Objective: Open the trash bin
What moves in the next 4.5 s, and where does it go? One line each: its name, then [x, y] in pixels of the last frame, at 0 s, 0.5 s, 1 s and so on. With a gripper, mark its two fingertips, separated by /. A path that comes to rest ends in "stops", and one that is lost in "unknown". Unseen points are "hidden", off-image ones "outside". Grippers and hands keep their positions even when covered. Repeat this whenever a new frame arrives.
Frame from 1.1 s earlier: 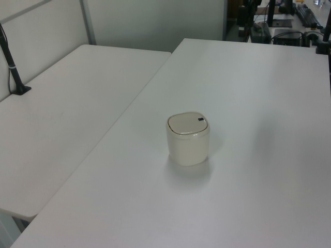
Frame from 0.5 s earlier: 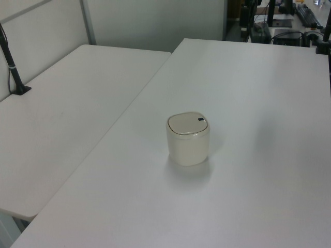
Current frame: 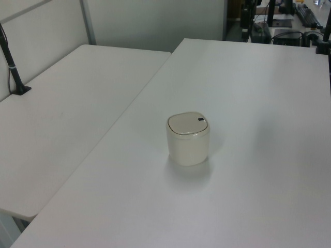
gripper: [249, 31]/[246, 38] [250, 38]/[250, 38] [234, 58]/[234, 58] [212, 99]/[212, 99] [195, 120]/[195, 120] [191, 117]/[191, 117] [213, 70]/[213, 70] [240, 40]/[240, 40] [250, 35]/[247, 40] [254, 30]/[247, 39]

